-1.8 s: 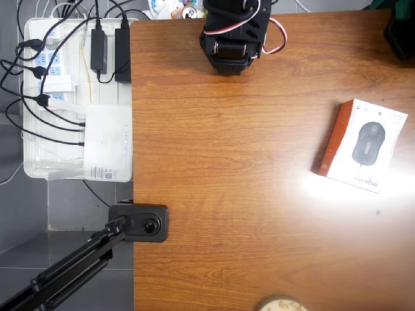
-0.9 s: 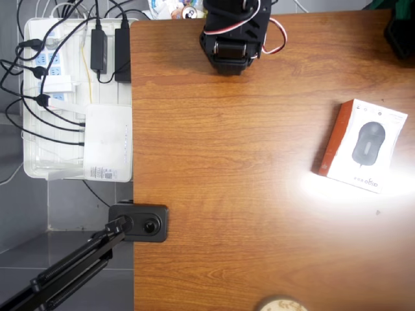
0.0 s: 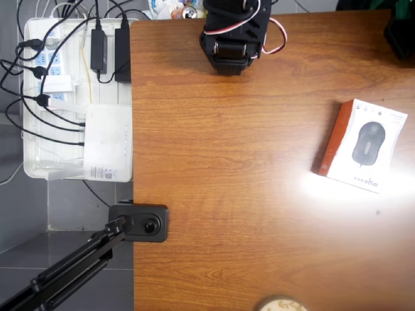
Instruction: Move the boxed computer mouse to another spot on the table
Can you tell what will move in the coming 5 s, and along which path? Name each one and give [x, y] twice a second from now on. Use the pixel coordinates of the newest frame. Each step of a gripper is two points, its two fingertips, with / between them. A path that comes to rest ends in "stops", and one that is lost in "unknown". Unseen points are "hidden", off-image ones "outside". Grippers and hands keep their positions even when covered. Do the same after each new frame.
white and orange mouse box: [363, 145] [363, 145] [363, 145] [363, 145] [363, 145] [363, 145] [363, 145] [363, 145] [374, 151] [391, 160] [401, 165]
black robot gripper: outside outside outside outside outside [406, 171]/[414, 150] [359, 135]/[408, 133] [330, 120]/[399, 132] [341, 122]/[392, 132] [363, 126]/[385, 130] [373, 127]/[400, 132]

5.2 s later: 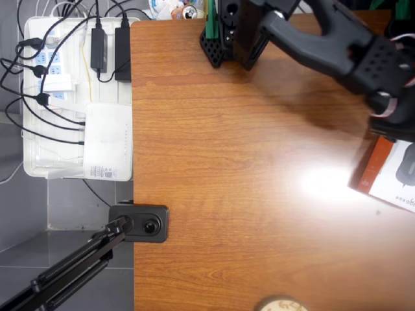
white and orange mouse box: [403, 166] [403, 166] [402, 164] [381, 159] [380, 162] [302, 180] [205, 201] [133, 214] [162, 197] [192, 181] [215, 167]
black robot gripper: [374, 128]/[412, 135] [365, 127]/[414, 146] [361, 128]/[414, 148] [345, 122]/[410, 146] [360, 132]/[410, 154] [302, 154]/[332, 186] [226, 180]/[235, 225] [169, 197]/[162, 251] [193, 179]/[189, 227] [216, 160]/[215, 204] [235, 145]/[236, 185]

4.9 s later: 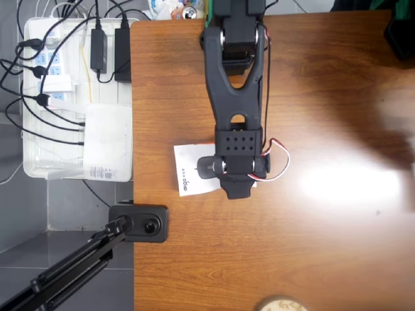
white and orange mouse box: [215, 167] [215, 168] [213, 164] [211, 164] [211, 169] [211, 174] [213, 192] stops
black robot gripper: [235, 145]/[236, 185] [235, 144]/[238, 183] [234, 140]/[239, 178] [233, 140]/[238, 179] [234, 144]/[238, 186] [234, 149]/[237, 193] [231, 170]/[228, 230] [220, 182]/[212, 247] [235, 107]/[233, 140] outside outside

